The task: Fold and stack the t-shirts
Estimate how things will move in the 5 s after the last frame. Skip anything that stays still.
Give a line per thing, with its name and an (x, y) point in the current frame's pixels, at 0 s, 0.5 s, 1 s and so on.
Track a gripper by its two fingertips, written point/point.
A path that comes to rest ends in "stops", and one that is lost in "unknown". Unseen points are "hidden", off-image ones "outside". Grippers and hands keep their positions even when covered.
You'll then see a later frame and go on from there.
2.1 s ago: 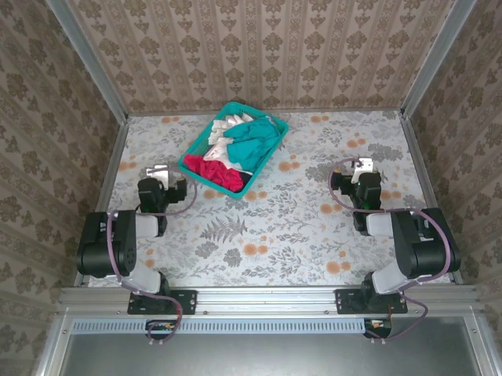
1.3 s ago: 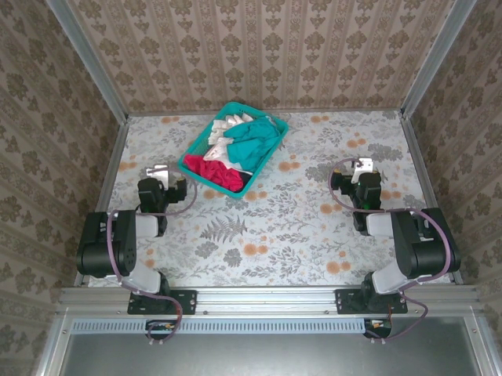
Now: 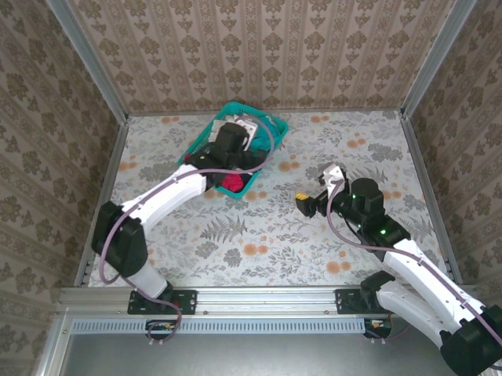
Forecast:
teal plastic basket: (233, 150) (233, 150) (233, 149) (224, 148) (194, 146) (163, 143) (143, 139) (135, 134) stops
teal t-shirt with star print: (252, 142) (252, 142) (251, 141) (243, 139) (211, 135) (180, 131) (160, 125) (153, 120) stops
red t-shirt: (215, 172) (215, 172) (215, 171) (209, 170) (182, 169) (154, 167) (136, 161) (129, 156) stops
white printed t-shirt: (227, 141) (227, 141) (227, 141) (219, 139) (189, 136) (159, 133) (141, 129) (135, 125) stops
robot's left gripper: (232, 141)/(259, 152) (258, 160)/(269, 163) (263, 161)/(266, 162) (259, 159)/(265, 160) (247, 151)/(249, 151) (197, 144)/(199, 144) (171, 137)/(173, 137) (169, 132)/(171, 132) (163, 141)/(178, 141) (129, 128)/(153, 124) (135, 125)/(153, 121)
robot's right gripper: (297, 192)/(321, 174) (293, 198)/(314, 178) (293, 199)/(314, 178) (286, 198)/(306, 176) (274, 196)/(292, 173) (241, 195)/(255, 169) (236, 199)/(250, 172) (236, 199)/(249, 171) (235, 199)/(249, 172) stops

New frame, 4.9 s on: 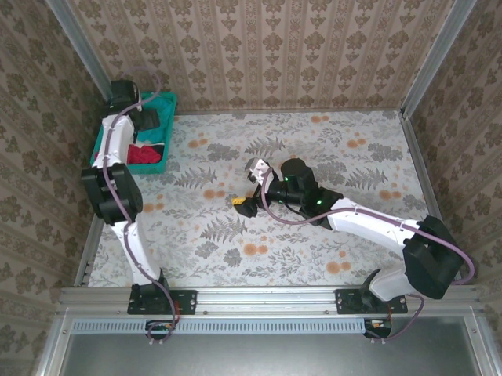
teal t-shirt with star print: (152, 120) (152, 120) (153, 114) (174, 111) (206, 125) (239, 150) (271, 176) (281, 175) (285, 168) (289, 161) (289, 161)
robot's left gripper: (132, 126)/(153, 122) (151, 122)/(151, 122) (149, 68)/(149, 68) (193, 54)/(193, 54) (225, 41)/(225, 41) (243, 71)/(243, 71) (251, 89)/(277, 99) (226, 157)/(252, 157) (207, 161)/(233, 155) (213, 162)/(233, 154) (232, 155)/(240, 150)
robot's right gripper: (232, 200)/(245, 173) (230, 198)/(244, 172) (230, 197)/(244, 171) (232, 200)/(245, 175) (229, 192)/(244, 166) (251, 190)/(270, 167) (290, 173)/(316, 167) (315, 187)/(334, 195) (329, 185)/(329, 185) (336, 152)/(354, 163) (328, 183)/(346, 193)

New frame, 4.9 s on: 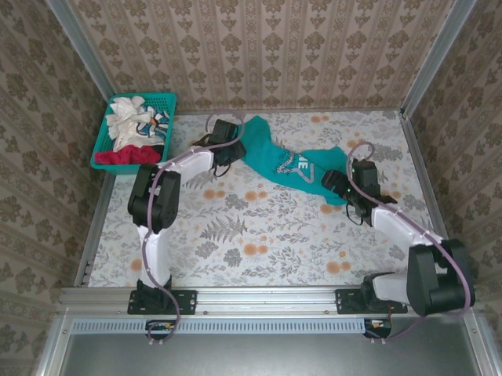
teal t-shirt with star print: (289, 161) (289, 161) (289, 161) (298, 152) (303, 143) (285, 148) (280, 115) (279, 155) (279, 172) stops
robot's left gripper: (231, 156)/(240, 151) (231, 154)/(236, 151) (235, 151)/(236, 151) (228, 134)/(228, 134) (209, 90)/(209, 90) (198, 96)/(198, 96) (189, 62)/(189, 62) (196, 135)/(196, 135) (204, 173)/(217, 167) (184, 174)/(202, 160) (188, 175)/(205, 161)
robot's right gripper: (328, 177)/(347, 186) (329, 195)/(346, 206) (337, 199)/(337, 199) (354, 163)/(354, 163) (380, 121)/(380, 121) (368, 124)/(368, 124) (357, 86)/(357, 86) (346, 142)/(346, 142) (324, 163)/(341, 171) (318, 198)/(334, 205) (322, 205)/(322, 206)

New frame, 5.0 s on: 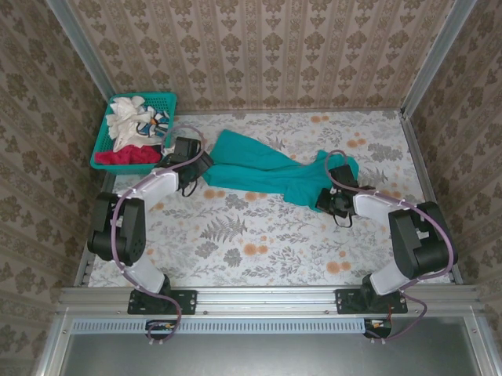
teal t-shirt with star print: (279, 172) (279, 172) (279, 172) (279, 164) (277, 151) (276, 138) (284, 149) (288, 150) (279, 108) (272, 117) (271, 171)
robot's left gripper: (188, 175)/(205, 161) (190, 175)/(205, 161) (190, 174)/(204, 159) (198, 172)/(204, 163) (198, 155)/(198, 155) (161, 96)/(161, 96) (162, 86)/(162, 86) (177, 82)/(177, 82) (182, 37)/(182, 37) (193, 120)/(193, 120) (205, 194)/(205, 194)
robot's right gripper: (322, 205)/(322, 206) (319, 198)/(330, 203) (322, 195)/(322, 195) (323, 192)/(324, 192) (330, 173)/(330, 173) (370, 105)/(370, 105) (408, 87)/(408, 87) (382, 64)/(382, 64) (373, 21)/(373, 21) (361, 142)/(362, 142) (346, 215)/(346, 215)

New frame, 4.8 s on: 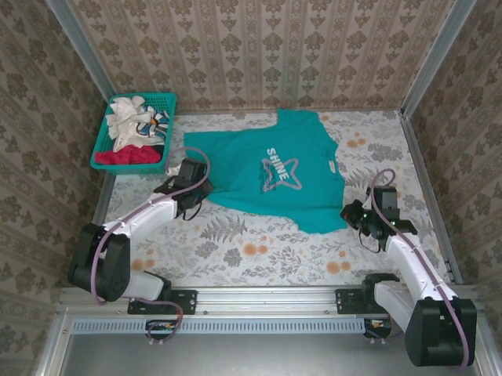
teal t-shirt with star print: (271, 169) (271, 173) (270, 176) (270, 179) (269, 180) (268, 180) (268, 181) (267, 181) (268, 180) (268, 179) (270, 175)
robot's left gripper: (203, 186)/(203, 186) (199, 214)/(205, 207) (186, 205)/(206, 189) (209, 205)/(226, 202) (183, 220)/(202, 217) (170, 231)/(188, 221) (185, 230)/(188, 227) (180, 238)/(182, 236) (183, 197)/(200, 184) (197, 169)/(215, 158) (202, 159)/(223, 147)
robot's right gripper: (343, 212)/(343, 212) (350, 218)/(351, 219) (332, 192)/(352, 201) (309, 187)/(329, 193) (308, 188)/(327, 194) (299, 187)/(319, 194) (295, 189)/(314, 195) (296, 183)/(315, 188) (302, 160)/(321, 167) (305, 150)/(321, 159) (314, 142)/(330, 152)

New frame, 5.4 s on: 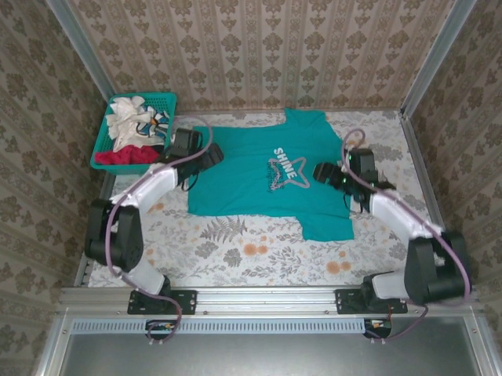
robot's left gripper: (193, 166)/(216, 154) (185, 192)/(209, 180) (182, 194)/(206, 182) (181, 202)/(204, 188) (182, 216)/(200, 199) (189, 217)/(196, 207) (190, 212)/(195, 204) (193, 210)/(193, 210) stops
robot's right gripper: (318, 171)/(338, 178) (310, 217)/(330, 222) (298, 236)/(318, 241) (302, 233)/(323, 238) (294, 237)/(313, 242) (299, 225)/(318, 232) (297, 226)/(316, 232) (298, 226)/(317, 233) (329, 213)/(344, 222) (341, 223)/(348, 227) (342, 226)/(346, 228)

